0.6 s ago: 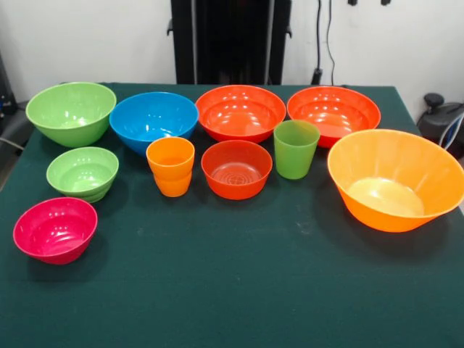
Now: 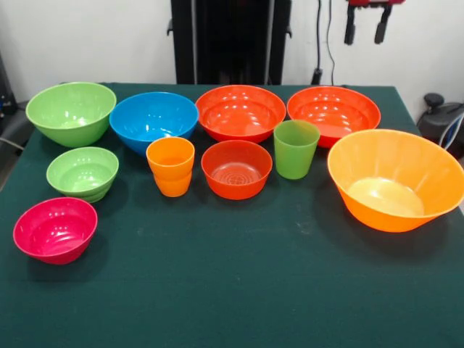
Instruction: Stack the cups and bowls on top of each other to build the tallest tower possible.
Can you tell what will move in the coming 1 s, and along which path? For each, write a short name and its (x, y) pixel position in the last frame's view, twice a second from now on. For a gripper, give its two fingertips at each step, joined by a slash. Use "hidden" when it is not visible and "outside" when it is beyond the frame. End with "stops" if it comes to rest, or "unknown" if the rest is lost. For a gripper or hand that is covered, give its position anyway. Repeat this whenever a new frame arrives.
gripper: (381, 32)/(358, 32) (369, 60)/(348, 61) (346, 68)/(326, 69)

